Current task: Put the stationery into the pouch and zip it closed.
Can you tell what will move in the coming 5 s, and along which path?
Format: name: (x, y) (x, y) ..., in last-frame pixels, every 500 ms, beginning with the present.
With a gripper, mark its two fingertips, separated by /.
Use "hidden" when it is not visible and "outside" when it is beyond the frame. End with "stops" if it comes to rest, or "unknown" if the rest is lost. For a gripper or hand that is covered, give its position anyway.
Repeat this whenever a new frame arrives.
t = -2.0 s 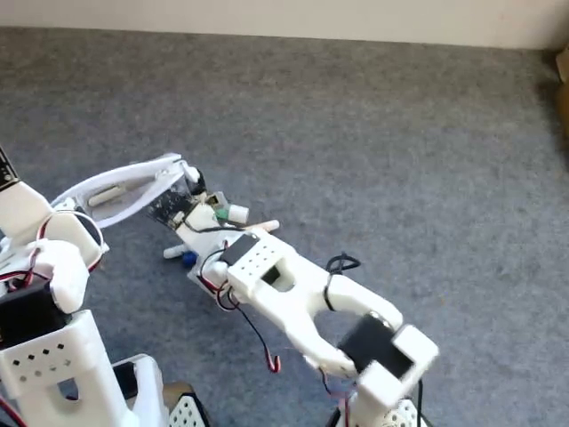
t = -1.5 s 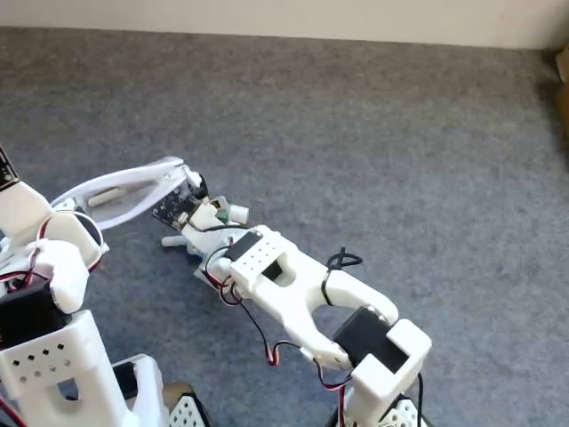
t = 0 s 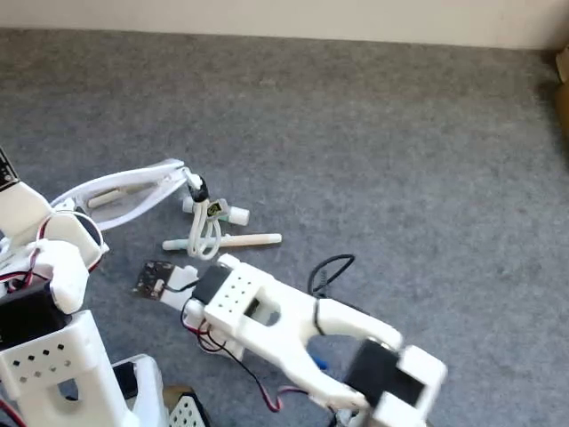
translucent white zipper pouch: (121, 195) (153, 195) (174, 195) (177, 196) (179, 197) (179, 197) (179, 197) (179, 197) (170, 197) (158, 196) (147, 196)
blue marker: (273, 334) (241, 311) (220, 286) (215, 257) (217, 240) (225, 230) (196, 215) (194, 216) (182, 209) (166, 200) (151, 191)
left gripper: (71, 210)/(78, 210) (98, 206)/(105, 207) (116, 204)/(123, 205) (120, 204)/(127, 205) (122, 204)/(129, 205) (122, 204)/(129, 205) (122, 204)/(129, 205) (122, 204)/(129, 205) (113, 204)/(121, 205) (103, 205)/(110, 206) (92, 206)/(100, 206)
right gripper: (249, 325)/(257, 313) (223, 306)/(232, 295) (205, 282)/(216, 270) (198, 251)/(212, 236) (203, 237)/(218, 221) (217, 234)/(231, 218) (187, 220)/(200, 204) (180, 218)/(198, 196) (186, 228)/(206, 203) (195, 240)/(216, 213) (204, 252)/(227, 222)

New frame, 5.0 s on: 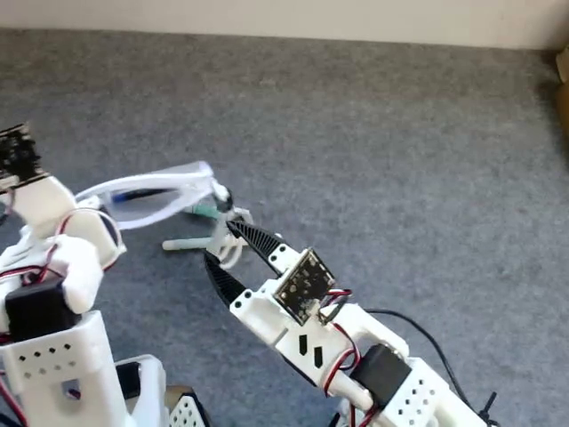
translucent white zipper pouch: (147, 196) (107, 196) (99, 197) stops
blue marker: (151, 191) (107, 197) (99, 198) stops
pastel blue and pink pen: (222, 242) (222, 242) (222, 242) (228, 245) (235, 248) (249, 275) (259, 294) (259, 299) (259, 302) (260, 306) (260, 307)
left gripper: (92, 206)/(100, 206) (55, 215)/(62, 214) (47, 216)/(54, 215) stops
right gripper: (204, 252)/(227, 222) (202, 255)/(224, 229) (215, 258)/(240, 233) (228, 261)/(250, 238) (239, 265)/(258, 245) (265, 293)/(278, 276) (273, 302)/(287, 283) (258, 299)/(275, 279) (243, 303)/(259, 282) (228, 308)/(243, 284) (226, 308)/(237, 289)

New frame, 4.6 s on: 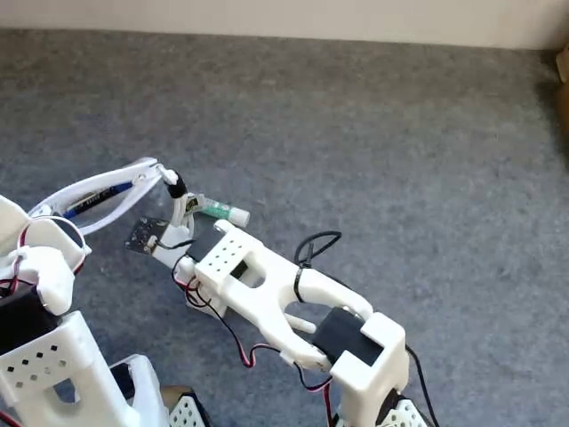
translucent white zipper pouch: (100, 197) (100, 197) (102, 197) (119, 195) (148, 198) (164, 199) stops
blue marker: (99, 199) (99, 199) (101, 198) (118, 194) (148, 195) (165, 195) (165, 195) (165, 195) (165, 195) (165, 195) (161, 196)
pastel blue and pink pen: (260, 307) (257, 307) (245, 302) (246, 291) (243, 286) (231, 275) (204, 254) (205, 219) (189, 211) (174, 203) (157, 197)
left gripper: (48, 216)/(55, 215) (48, 216)/(55, 215) (51, 215)/(59, 214) (70, 210)/(77, 210) (95, 206)/(102, 207) (109, 204)/(116, 205) stops
right gripper: (225, 309)/(240, 285) (227, 308)/(237, 290) (229, 304)/(236, 291) (222, 285)/(230, 274) (215, 276)/(226, 264) (205, 258)/(220, 248) (190, 226)/(211, 220) (207, 207)/(231, 195) (191, 200)/(211, 188) (175, 193)/(192, 181) (164, 190)/(178, 178)

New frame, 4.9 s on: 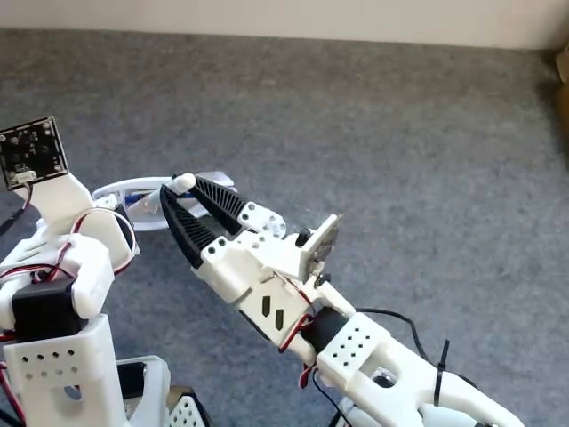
translucent white zipper pouch: (165, 201) (142, 201) (118, 201) (95, 201) (80, 203) stops
blue marker: (165, 196) (142, 197) (119, 199) (100, 200) hidden hidden hidden hidden hidden hidden hidden
pastel blue and pink pen: (161, 197) (140, 199) (118, 202) (98, 205) (83, 209) (80, 210) stops
green and white glue stick: hidden hidden hidden (218, 210) (216, 210) (216, 210) (216, 210) hidden (236, 213) (241, 220) (250, 231)
left gripper: (110, 204)/(117, 205) (88, 208)/(95, 208) (65, 213)/(72, 212) (44, 217)/(51, 216) (30, 221)/(37, 220) stops
right gripper: (163, 187)/(176, 175) (169, 205)/(186, 189) (175, 223)/(196, 203) (185, 237)/(209, 214) (206, 232)/(231, 212) (214, 238)/(240, 216) (219, 246)/(244, 222) (226, 232)/(254, 210) (235, 235)/(261, 215) (241, 241)/(265, 223) (243, 242)/(264, 227)

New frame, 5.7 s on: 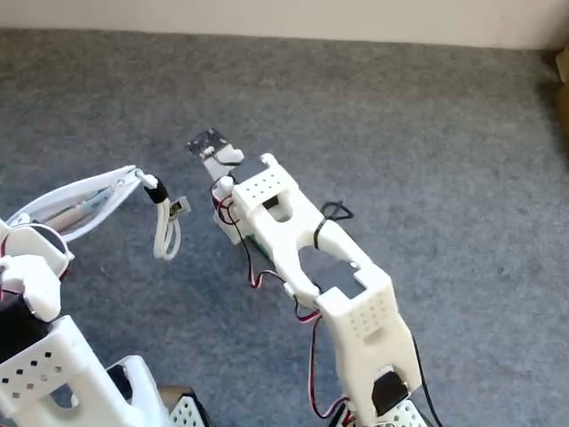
translucent white zipper pouch: (76, 205) (94, 202) (111, 199) (140, 196) (164, 196) (168, 196) (169, 196) (170, 197) (170, 198) (171, 201) (173, 205)
pastel blue and pink pen: (78, 211) (93, 206) (108, 200) (134, 196) (161, 195) (165, 194) (166, 195) (166, 196) (167, 197) (167, 197) hidden
green and white glue stick: (262, 246) (265, 251) (268, 255) (271, 251) hidden (234, 227) (209, 232) (183, 232) (173, 208) (167, 195) (172, 204)
left gripper: (27, 224)/(34, 222) (44, 219)/(52, 218) (62, 215)/(69, 214) (89, 209)/(96, 209) (111, 206)/(119, 207) (116, 206)/(123, 206) stops
right gripper: (246, 243)/(263, 231) (247, 247)/(265, 234) (248, 250)/(268, 237) (248, 246)/(269, 231) (244, 241)/(266, 224) (219, 232)/(240, 215) (187, 232)/(209, 212) (160, 230)/(183, 206) (150, 204)/(174, 182) (144, 191)/(168, 170) (151, 202)/(173, 182)

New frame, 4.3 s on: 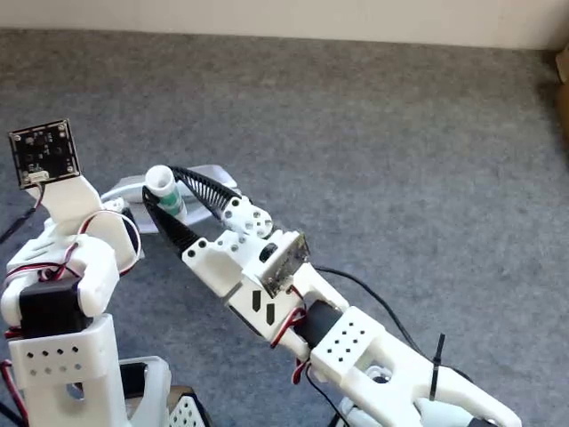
translucent white zipper pouch: (171, 199) (172, 203) (173, 207) (174, 211) (174, 209) (175, 208) (178, 205) stops
green and white glue stick: (167, 193) (166, 198) (181, 212) (189, 226) (175, 217) (166, 211) (159, 205) stops
right gripper: (144, 189)/(169, 167) (143, 195)/(165, 174) (164, 213)/(185, 193) (170, 226)/(187, 207) (177, 234)/(205, 205) (187, 239)/(219, 209) (212, 250)/(244, 217) (225, 251)/(258, 217) (231, 243)/(264, 213) (237, 235)/(270, 208) (238, 229)/(264, 208)

